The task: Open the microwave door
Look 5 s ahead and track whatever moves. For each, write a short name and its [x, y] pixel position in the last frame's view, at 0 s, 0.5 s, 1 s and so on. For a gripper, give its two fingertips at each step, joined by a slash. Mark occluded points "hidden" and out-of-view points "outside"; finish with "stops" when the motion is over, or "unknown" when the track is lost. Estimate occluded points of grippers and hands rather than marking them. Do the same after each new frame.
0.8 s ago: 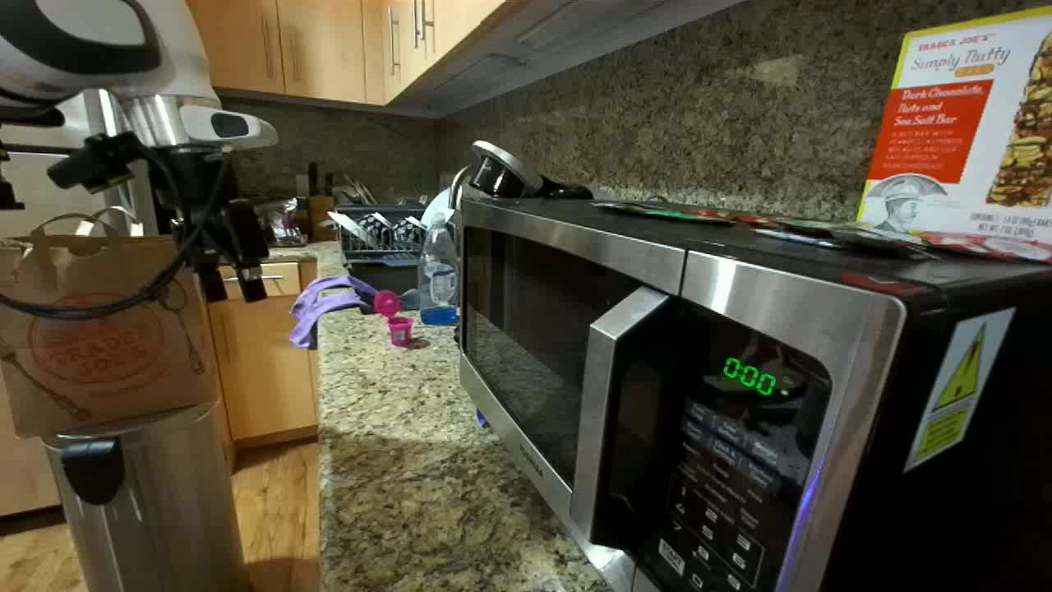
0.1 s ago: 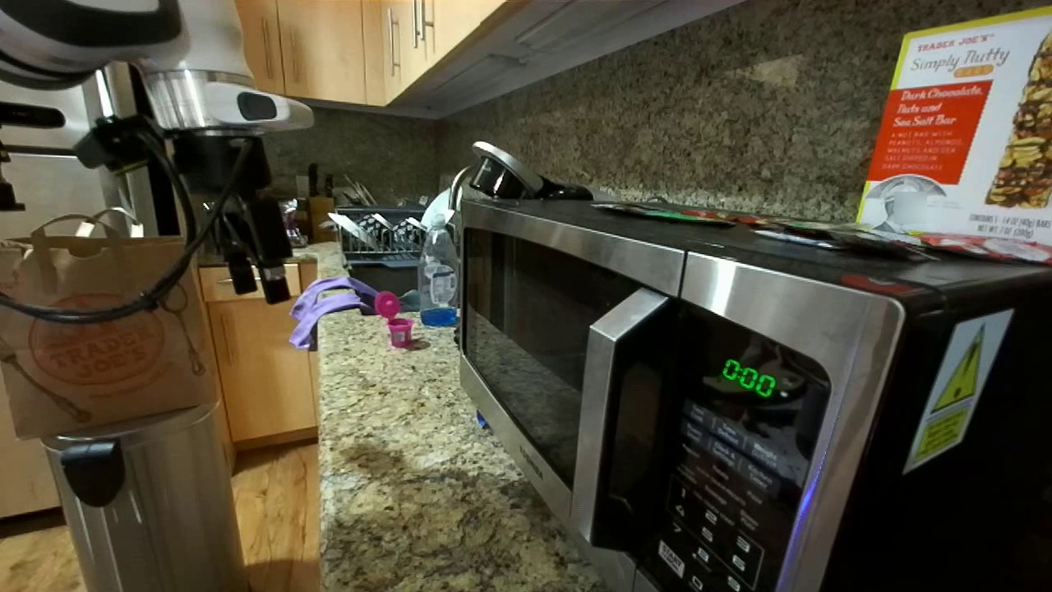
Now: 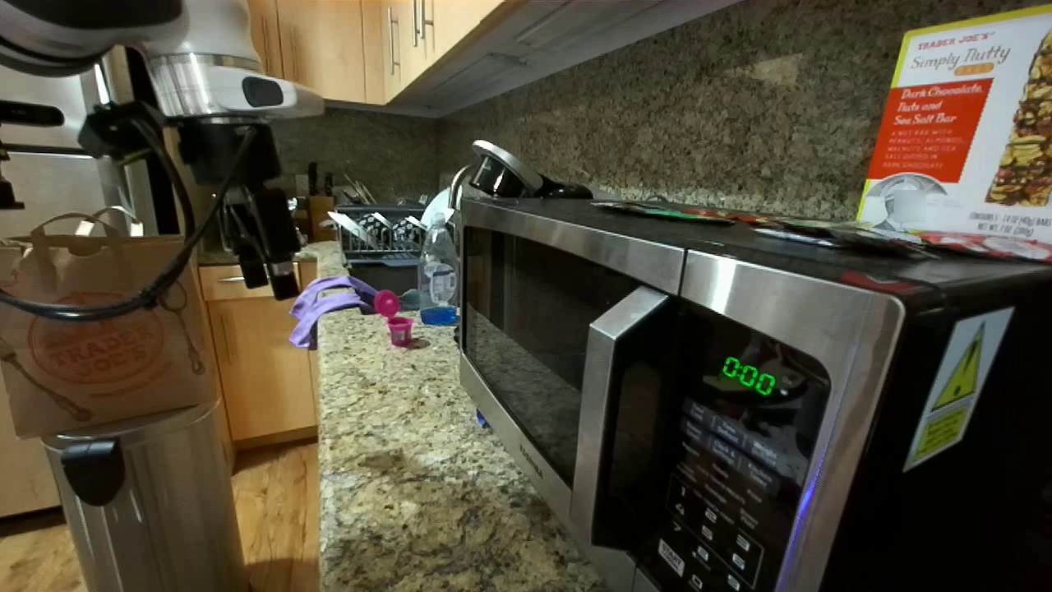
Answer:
microwave door: [554, 359] [554, 359] [554, 359] [554, 359] [554, 359] [554, 359] [554, 359] [554, 359] [553, 359] [550, 360] [533, 380]
black robot gripper: [256, 286]/[286, 296] [290, 273]/[310, 290] [325, 270]/[330, 298] [378, 271]/[388, 299] [430, 272]/[445, 300] [481, 274]/[502, 303] [526, 294]/[561, 332] [571, 314]/[620, 361] [596, 327]/[652, 375] [587, 330]/[637, 370] [517, 345]/[554, 389]

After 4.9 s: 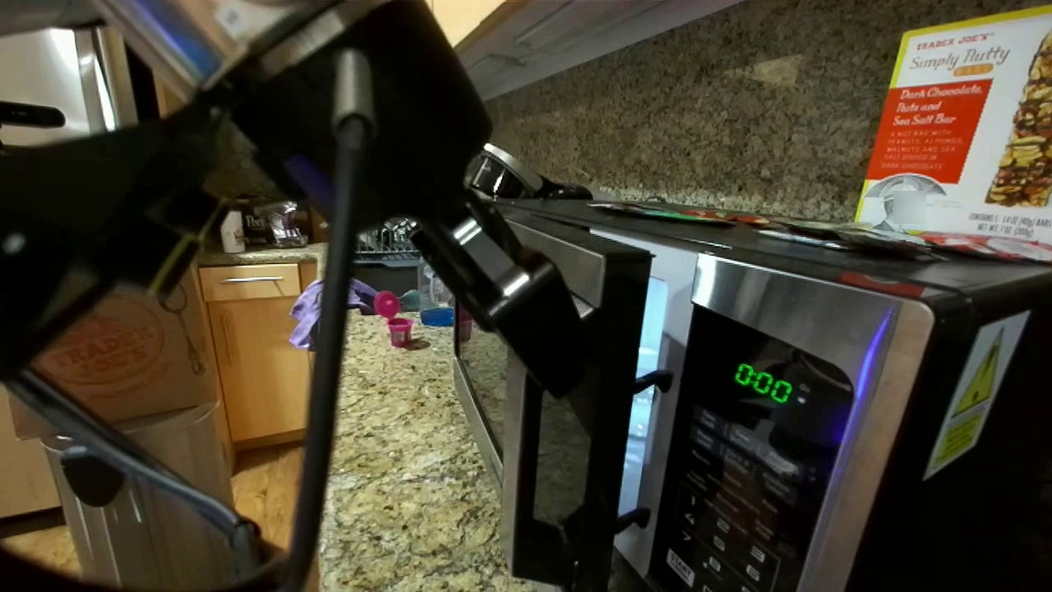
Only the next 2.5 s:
microwave door: [537, 378] [501, 389] [459, 395] [417, 401] stops
black robot gripper: [526, 344]/[565, 388] [457, 350]/[478, 394] [398, 338]/[378, 416] [339, 325]/[278, 439] [168, 273]/[61, 354] [128, 227]/[20, 278]

